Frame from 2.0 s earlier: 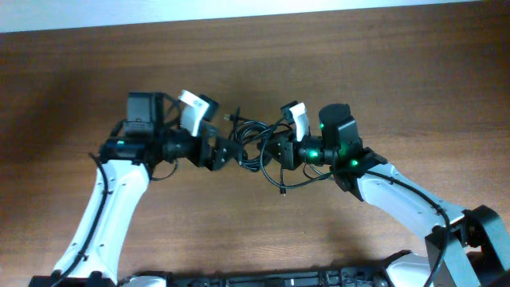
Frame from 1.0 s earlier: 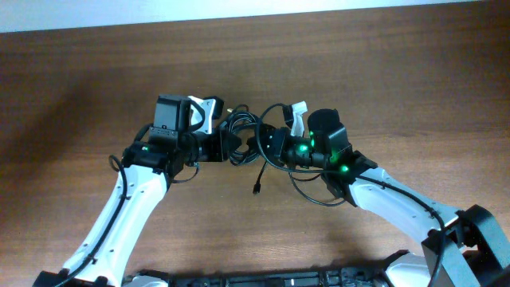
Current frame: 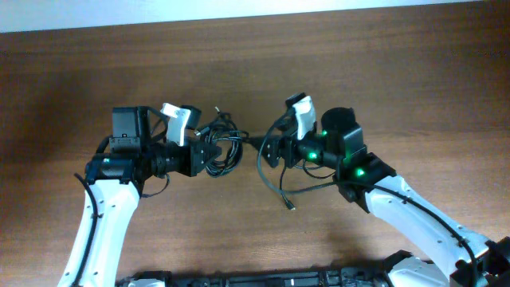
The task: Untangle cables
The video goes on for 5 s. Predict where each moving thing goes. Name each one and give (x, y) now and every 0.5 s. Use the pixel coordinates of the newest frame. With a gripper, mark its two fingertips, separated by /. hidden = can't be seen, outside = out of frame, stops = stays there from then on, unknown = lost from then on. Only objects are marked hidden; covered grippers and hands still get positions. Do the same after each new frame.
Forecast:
black cable: (226, 147) (231, 150) (237, 143) (234, 143) (240, 148) (244, 141) (247, 141) (255, 154) (253, 149) (241, 128) (243, 130)
black cable bundle: (239, 150) (241, 149) (249, 139) (245, 142) (253, 150) (257, 146) (261, 147) (271, 161) (266, 150) (249, 118) (255, 118)
robot's left gripper: (215, 149)/(218, 149) (226, 153)/(228, 153) (225, 158)/(227, 158) (224, 152)/(227, 154) (236, 156)/(241, 163) (183, 163)/(208, 145) (219, 165)/(230, 154) (217, 128)/(246, 142) (234, 146)/(243, 161) (219, 142)/(221, 142) (227, 150)/(228, 150)
robot's right gripper: (253, 138)/(275, 123) (236, 130)/(260, 113) (268, 117)/(295, 109) (268, 151)/(273, 133) (248, 138)/(248, 138) (261, 123)/(261, 123) (262, 121)/(262, 121) (269, 138)/(269, 138) (267, 144)/(267, 144) (246, 158)/(255, 156) (237, 158)/(244, 157)

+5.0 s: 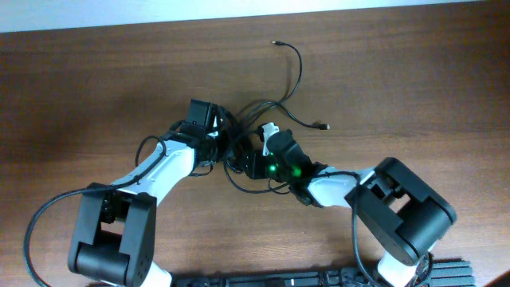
black cable: (243, 130) (217, 112) (228, 114) (237, 116) (239, 112) (218, 116) (202, 147) (202, 147) (205, 146) (216, 143) (228, 140)
black cable bundle: (255, 118) (225, 102) (235, 106) (244, 108) (244, 107) (226, 112) (217, 137) (217, 137) (219, 137) (229, 135) (239, 134)
robot's left gripper: (227, 150)/(228, 150) (202, 122)/(203, 122) (211, 120)/(212, 119) (224, 123)/(225, 123) (230, 117)/(231, 118) (195, 108)/(212, 112) (164, 134)/(199, 129) (169, 159)/(195, 153) (170, 159)/(191, 154) (192, 158)/(193, 158) (191, 143)/(191, 143)
robot's right gripper: (237, 158)/(244, 157) (267, 116)/(267, 116) (283, 110)/(287, 110) (237, 147)/(244, 146) (266, 112)/(268, 113) (273, 113)/(290, 113) (271, 118)/(295, 119) stops

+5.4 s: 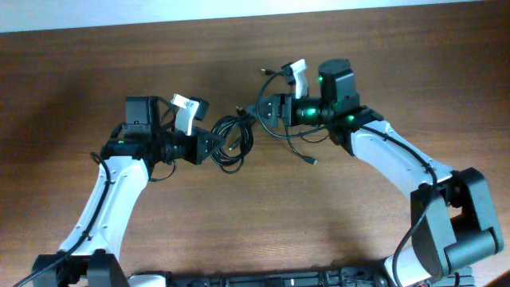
black cable: (237, 137) (237, 142) (274, 116) (241, 140) (242, 141) (243, 129) (243, 108) (223, 116) (203, 124) (187, 131) (189, 133)
black cable bundle: (247, 132) (242, 134) (276, 108) (241, 126) (242, 127) (243, 118) (243, 102) (232, 108) (222, 115) (208, 119) (211, 120)
robot's left gripper: (223, 140)/(223, 140) (225, 145)/(225, 145) (169, 143)/(189, 133) (173, 141)/(204, 128) (173, 141)/(204, 128) (196, 102)/(221, 95) (225, 139)/(244, 133) (197, 100)/(221, 120) (190, 100)/(190, 100) (192, 101)/(192, 101) (204, 111)/(204, 111)
robot's right gripper: (249, 109)/(264, 107) (234, 110)/(247, 117) (274, 85)/(274, 85) (272, 118)/(305, 111) (252, 145)/(264, 135) (253, 135)/(253, 135) (267, 80)/(268, 80) (231, 99)/(231, 99) (256, 91)/(256, 91) (246, 104)/(258, 97) (237, 108)/(237, 108)

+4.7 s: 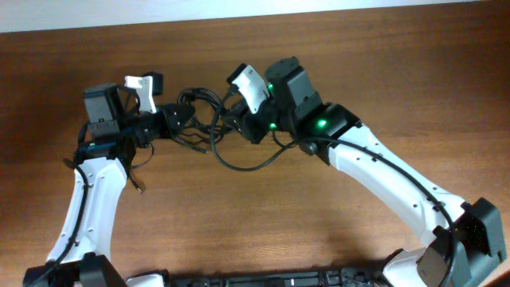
black cable: (183, 132) (189, 133) (188, 132) (183, 134) (155, 135) (162, 151) (170, 155) (171, 155) (171, 157) (174, 157) (201, 149)
black cable bundle: (202, 120) (211, 118) (212, 112) (206, 111) (177, 96) (201, 124) (212, 131) (212, 131) (212, 131) (218, 128) (261, 110)
robot's left gripper: (192, 108)/(192, 108) (198, 109)/(198, 109) (192, 108)/(192, 108) (193, 111)/(193, 111) (188, 81)/(188, 81) (175, 127)/(200, 105) (193, 135)/(221, 115) (187, 145)/(217, 125) (162, 140)/(193, 118) (162, 143)/(189, 118) (203, 158)/(206, 154)
robot's right gripper: (223, 118)/(233, 107) (241, 105)/(241, 105) (252, 98)/(262, 90) (247, 77)/(247, 77) (228, 127)/(231, 125) (248, 117)/(272, 112) (248, 117)/(272, 111) (248, 117)/(272, 111) (228, 114)/(243, 110) (225, 132)/(230, 130) (234, 96)/(234, 96)

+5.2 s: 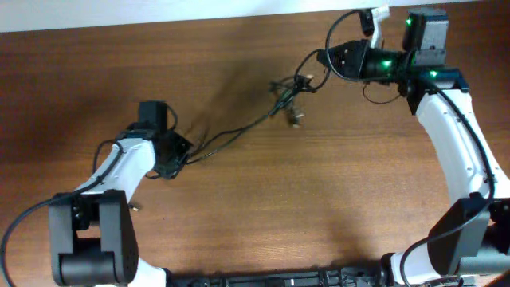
black cable: (214, 145) (223, 137) (206, 146) (189, 156) (173, 156) (161, 142) (29, 86) (57, 124) (64, 125) (53, 93) (55, 94)
black cable bundle: (280, 102) (311, 126) (336, 114) (361, 101) (359, 99) (315, 112) stops
robot's left gripper: (188, 161)/(188, 161) (107, 115)/(107, 115) (92, 92)/(92, 92) (75, 113)/(75, 113) (122, 95)/(122, 95) (100, 64)/(100, 64) (43, 64)/(43, 64) (16, 99)/(55, 72) (98, 124)/(98, 123) (53, 127)/(59, 91) (101, 95)/(138, 71)
robot's right gripper: (317, 56)/(318, 56) (383, 97)/(385, 98) (272, 146)/(298, 137) (442, 88)/(442, 88) (305, 94)/(328, 95) (288, 57)/(325, 57) stops

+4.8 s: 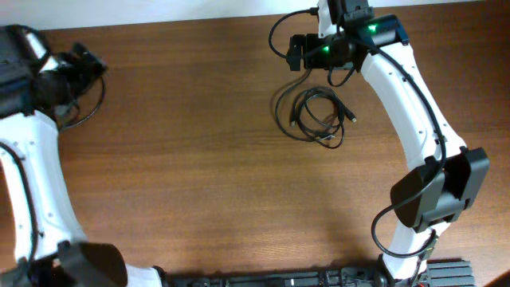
robot's left gripper: (74, 94)/(100, 61) (93, 116)/(136, 96) (128, 180)/(164, 160) (169, 156)/(204, 148) (229, 131)/(263, 133) (227, 131)/(261, 132) (256, 118)/(286, 114) (299, 127)/(318, 112) (319, 120)/(335, 108) (294, 119)/(311, 110) (312, 121)/(325, 114)
robot's right gripper: (288, 58)/(324, 58) (288, 58)/(324, 58) (288, 58)/(324, 58) (282, 61)/(318, 62) (320, 94)/(347, 98) (304, 117)/(304, 117) (347, 45)/(385, 52) (376, 45)/(410, 62) (371, 49)/(405, 66) stops

